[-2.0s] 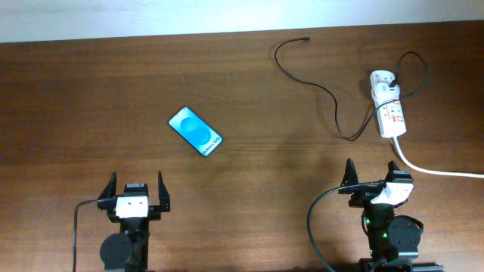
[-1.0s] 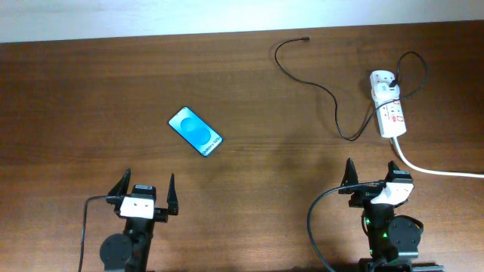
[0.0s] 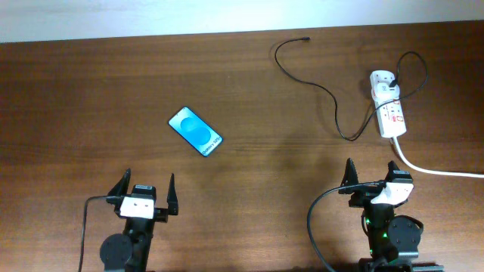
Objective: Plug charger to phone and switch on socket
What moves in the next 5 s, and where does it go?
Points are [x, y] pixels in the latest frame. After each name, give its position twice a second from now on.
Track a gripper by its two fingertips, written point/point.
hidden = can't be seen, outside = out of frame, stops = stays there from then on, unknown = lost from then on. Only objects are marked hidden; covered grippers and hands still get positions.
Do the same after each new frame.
robot's left gripper: [130, 171]/[171, 175] [130, 171]/[171, 175] [130, 171]/[171, 175] [130, 171]/[171, 175] [130, 171]/[171, 175] [121, 164]/[165, 167] [109, 124]/[155, 123] [159, 117]/[195, 119] [150, 92]/[187, 72] [168, 117]/[196, 95] [178, 131]/[204, 111]

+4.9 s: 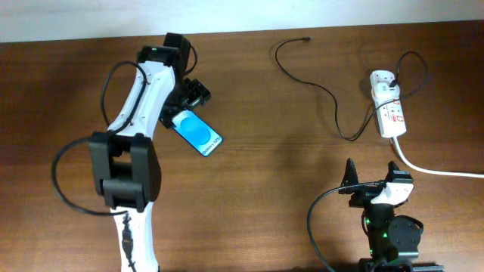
blue-screen smartphone: [195, 131] [195, 131] [195, 131] [197, 131] [197, 131] [197, 131] [196, 131] [196, 134] [199, 142] [217, 138] [231, 137]
robot's left gripper: [175, 125]/[202, 105] [180, 134]/[205, 114] [182, 140]/[206, 120] [187, 141]/[212, 121] [189, 144]/[212, 122] [185, 144]/[207, 122] [187, 143]/[205, 124] [187, 145]/[203, 128] [189, 151]/[207, 135] [210, 145]/[229, 129] [225, 144]/[242, 125]
robot's right gripper: [350, 160]/[389, 163] [350, 160]/[389, 163] [350, 160]/[389, 163] [350, 160]/[389, 163] [350, 160]/[389, 163] [350, 160]/[389, 163] [350, 160]/[389, 163] [351, 160]/[389, 163] [351, 160]/[389, 163] [351, 160]/[389, 163] [340, 162]/[375, 161]

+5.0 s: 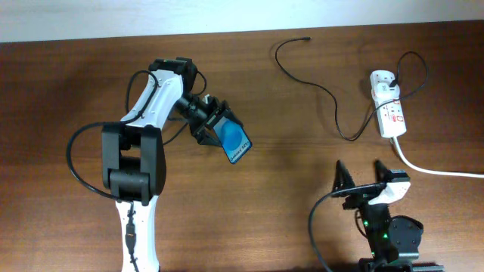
blue-screen smartphone: [231, 137] [235, 136] [238, 137] [243, 138] [244, 139] [244, 139] [244, 139] [245, 139] [246, 138] [265, 136] [281, 131]
robot's left gripper: [225, 144]/[242, 125] [230, 143]/[245, 123] [233, 144]/[248, 123] [239, 145]/[254, 124] [239, 144]/[254, 123] [239, 144]/[254, 123] [239, 143]/[254, 123] [244, 145]/[260, 125] [243, 145]/[261, 123] [222, 139]/[243, 115] [97, 107]/[135, 89]
robot's right gripper: [340, 162]/[375, 161] [319, 174]/[330, 173] [342, 191]/[363, 205] [320, 150]/[342, 166] [241, 144]/[272, 148] [238, 134]/[257, 139] [238, 138]/[251, 141] [244, 140]/[250, 142] [248, 141]/[249, 142] [258, 140]/[258, 140] [282, 138]/[283, 138]

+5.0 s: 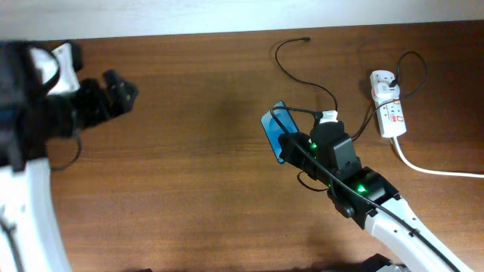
blue-screen smartphone: [281, 131] [271, 128] [222, 125] [212, 136] [209, 133] [206, 137] [204, 136] [203, 137] [201, 138] stops
robot's left gripper: [97, 107]/[135, 89] [160, 156]/[172, 132] [177, 148]/[183, 121] [195, 144]/[201, 118] [196, 140]/[198, 122] [199, 137]/[200, 126] [200, 134]/[200, 129] [200, 132]/[200, 131] [193, 132]/[193, 132] stops
robot's right gripper: [282, 138]/[283, 138] [272, 133]/[273, 134] [226, 130]/[227, 131] [216, 140]/[217, 141] [211, 137]/[211, 137] [205, 142]/[205, 143] [206, 141]/[206, 141] [205, 137]/[206, 145] [224, 130]/[239, 140] [276, 81]/[311, 80] [313, 79]/[344, 80]

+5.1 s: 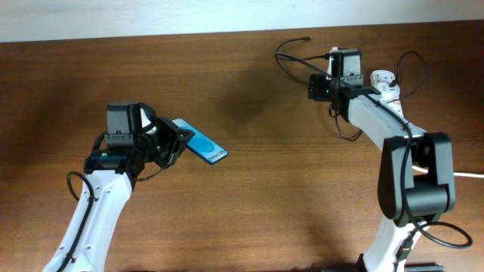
blue-screen smartphone: [199, 141] [199, 144] [199, 144] [199, 144] [198, 144] [187, 141] [172, 141] stops
black charger cable: [342, 100] [342, 100] [345, 100] [353, 110] [361, 133] [353, 139] stops
robot's left gripper: [191, 135]/[191, 135] [191, 137]/[191, 137] [190, 137]/[191, 137] [191, 138]/[191, 137] [192, 138]/[192, 137] [183, 135]/[183, 135] [166, 134]/[167, 134] stops
robot's right gripper: [313, 82]/[338, 83] [316, 88]/[330, 89] [320, 94]/[326, 95] [335, 98]/[335, 98] [323, 147]/[347, 148] [286, 129]/[320, 127] [246, 146]/[271, 147] [245, 151]/[261, 157] [245, 154]/[256, 159] [251, 156]/[256, 158] [251, 158]/[251, 158]

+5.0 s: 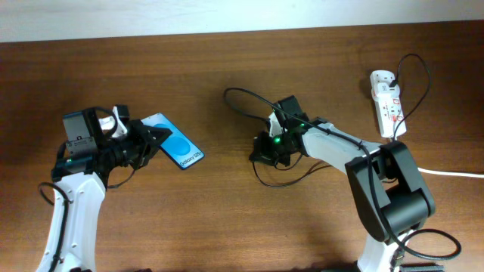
blue-screen smartphone: [172, 141] [186, 119] [225, 106] [215, 101] [211, 100] [207, 100] [207, 100] [208, 101] [208, 102] [210, 105] [216, 110]
black charger cable: [352, 140] [346, 141] [335, 141] [330, 138] stops
robot's left gripper: [168, 134]/[168, 133] [184, 106]/[184, 106] [225, 95]/[225, 95] [215, 89]/[215, 89] [206, 92]/[206, 92] [207, 89]/[207, 89] [207, 89]/[207, 89] [208, 91]/[208, 91] [210, 91]/[210, 91] [210, 93]/[210, 93] [217, 99]/[217, 99]
robot's right gripper: [251, 158]/[251, 158] [254, 171]/[254, 171] [243, 172]/[243, 171] [233, 172]/[233, 172] [232, 173]/[232, 173] [231, 173]/[231, 173] [230, 173]/[230, 172] [229, 172]/[229, 172] [229, 172]/[229, 172] [228, 170]/[228, 170] [224, 171]/[232, 166]

